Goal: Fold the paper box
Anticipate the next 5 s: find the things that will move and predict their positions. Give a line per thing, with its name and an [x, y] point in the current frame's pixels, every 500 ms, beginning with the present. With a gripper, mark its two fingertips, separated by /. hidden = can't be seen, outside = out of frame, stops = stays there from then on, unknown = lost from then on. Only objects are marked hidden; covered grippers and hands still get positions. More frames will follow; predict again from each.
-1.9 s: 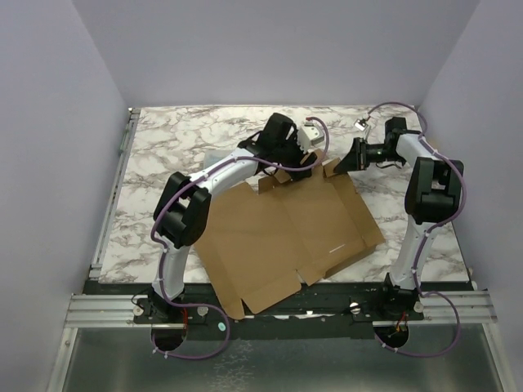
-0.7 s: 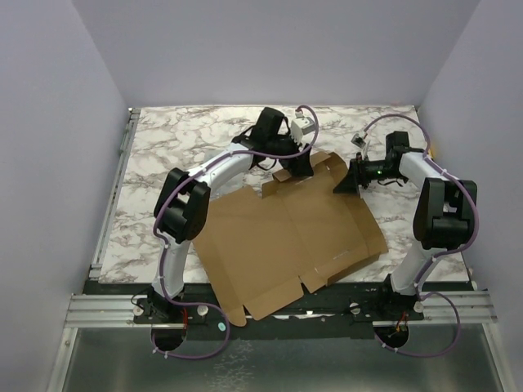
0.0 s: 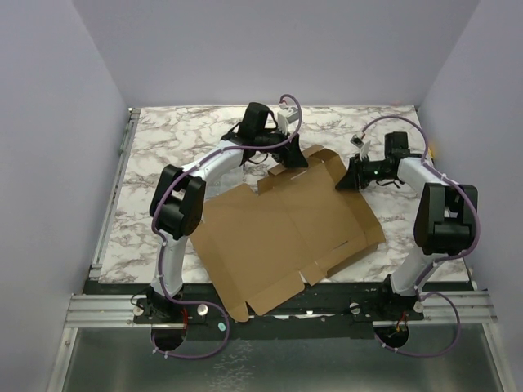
brown cardboard box: [283, 232] [282, 233] [287, 236] [290, 236] [291, 237] [291, 239] [293, 240] [302, 240] [313, 235] [322, 233] [323, 233]
robot's left gripper: [299, 156]/[307, 163] [297, 156]/[307, 160] [277, 157]/[289, 159] [235, 171]/[252, 174] [203, 186]/[228, 188] [201, 230]/[223, 216] [198, 242]/[221, 229] [221, 236]/[229, 231] [248, 218]/[254, 213] [263, 216]/[271, 209] [260, 223]/[266, 217]
robot's right gripper: [336, 187]/[338, 185] [335, 186]/[336, 186] [333, 181]/[333, 181] [339, 185]/[339, 185] [339, 188]/[339, 188] [339, 189]/[339, 189] [338, 189]/[339, 189] [341, 189]/[341, 188] [337, 191]/[337, 191] [336, 193]/[337, 192] [334, 198]/[335, 196]

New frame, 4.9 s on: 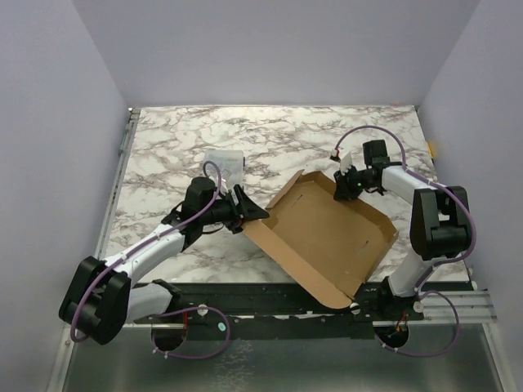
brown cardboard box: [322, 235] [328, 226] [324, 228] [316, 229] [311, 230] [313, 230] [315, 230] [311, 233] stops
robot's left gripper: [260, 223]/[269, 215] [272, 195]/[275, 193] [271, 183]/[274, 183] [272, 168]/[275, 170] [278, 162]/[281, 164] [282, 159]/[284, 161] [278, 156]/[281, 158] [264, 123]/[285, 124] [218, 214]/[240, 201] [217, 230]/[241, 220] [259, 168]/[277, 170]
robot's right gripper: [334, 198]/[335, 196] [338, 193]/[339, 192] [341, 191]/[343, 190] [333, 198]/[337, 196] [331, 199]/[333, 197] [329, 201]/[332, 199] [331, 199]/[332, 198] [354, 187]/[354, 187] [363, 188]/[363, 188] stops

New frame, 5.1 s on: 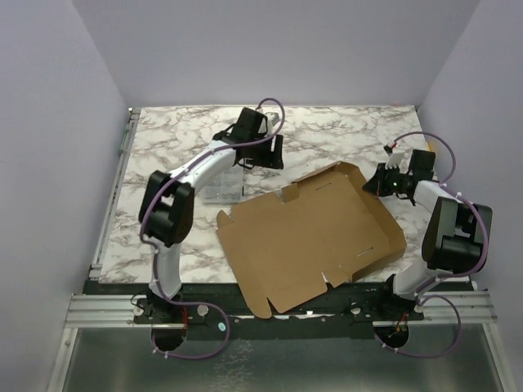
brown cardboard box: [309, 236] [305, 241] [309, 243] [312, 249] [322, 217] [328, 208] [331, 213] [334, 219] [333, 219] [331, 220] [329, 220]
robot's left gripper: [265, 163]/[281, 166] [291, 162]/[305, 168] [273, 170]/[285, 172] [277, 175]/[288, 175] [272, 147]/[286, 145] [263, 135]/[280, 140] [251, 158]/[269, 165] [255, 161]/[273, 174] [255, 160]/[273, 177] [261, 159]/[277, 175] [267, 179]/[284, 190]
robot's right gripper: [364, 187]/[364, 187] [355, 187]/[355, 187] [352, 182]/[352, 182] [340, 181]/[340, 181] [341, 146]/[341, 146] [331, 145]/[331, 145] [332, 158]/[332, 158] [325, 171]/[325, 171] [325, 170]/[325, 170] [324, 167]/[324, 167] [322, 165]/[322, 165]

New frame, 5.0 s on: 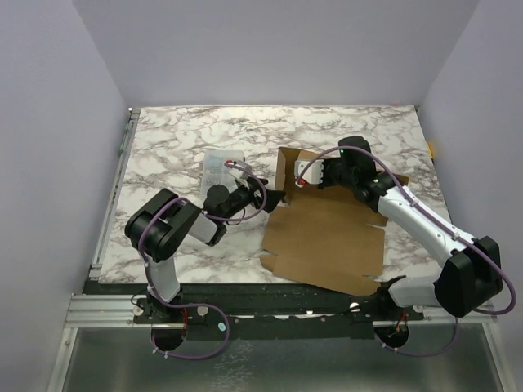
brown cardboard box: [328, 220] [327, 222] [326, 223] [325, 224] [323, 224] [322, 225] [320, 223] [319, 223] [318, 228] [317, 236] [316, 237]
robot's left gripper: [267, 179]/[284, 190] [271, 169]/[288, 174] [273, 172]/[273, 172] [281, 184]/[281, 184] [289, 187]/[294, 189] [281, 184]/[291, 189] [274, 178]/[282, 184] [232, 157]/[246, 161] [259, 165]/[271, 173] [264, 168]/[276, 178] [267, 178]/[279, 189]
robot's right gripper: [322, 165]/[322, 165] [321, 165]/[321, 165] [320, 165]/[320, 165] [318, 165]/[318, 165] [318, 168]/[318, 168] [317, 170]/[317, 170] [317, 170]/[317, 169] [316, 169]/[316, 169] [316, 169]/[316, 169] [309, 169]/[309, 169] [309, 180]/[309, 180]

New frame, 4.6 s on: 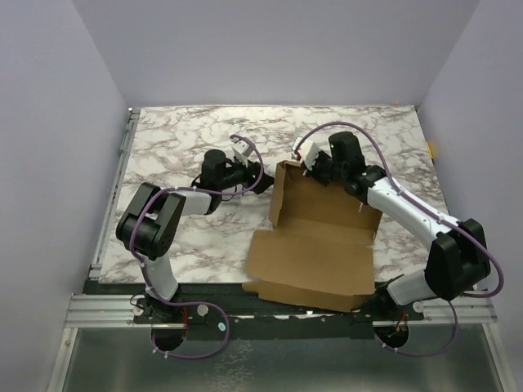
brown cardboard box: [317, 238] [316, 237] [314, 237] [314, 237] [313, 236] [314, 227] [310, 215] [306, 219] [306, 215] [308, 209] [310, 205]
robot's left gripper: [264, 169]/[276, 179] [267, 179]/[279, 190] [273, 159]/[286, 171] [267, 169]/[281, 180] [264, 171]/[278, 182] [260, 169]/[274, 179] [262, 154]/[276, 164] [254, 157]/[267, 166] [257, 153]/[266, 162] [248, 149]/[256, 156] [225, 136]/[242, 150]
robot's right gripper: [308, 171]/[308, 171] [310, 179]/[310, 178] [312, 156]/[312, 156] [312, 155]/[312, 155] [312, 157]/[312, 157] [308, 153]/[308, 153] [309, 143]/[309, 143] [309, 150]/[309, 150] [306, 136]/[306, 136] [306, 139]/[306, 139] [307, 151]/[307, 150]

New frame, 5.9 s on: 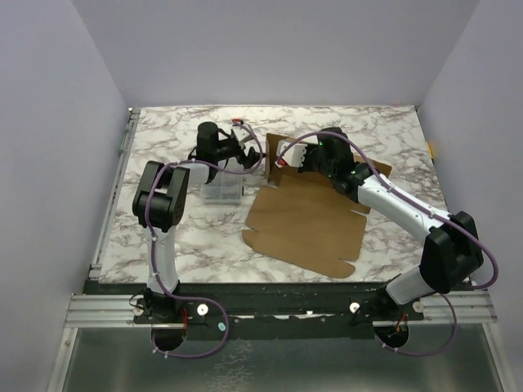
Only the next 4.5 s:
robot's left gripper: [256, 137]/[265, 154] [262, 149]/[270, 166] [267, 152]/[274, 170] [274, 159]/[280, 177] [279, 160]/[289, 175] [280, 160]/[290, 169] [282, 159]/[290, 164] [282, 158]/[291, 162] [279, 155]/[289, 160] [278, 154]/[283, 156]

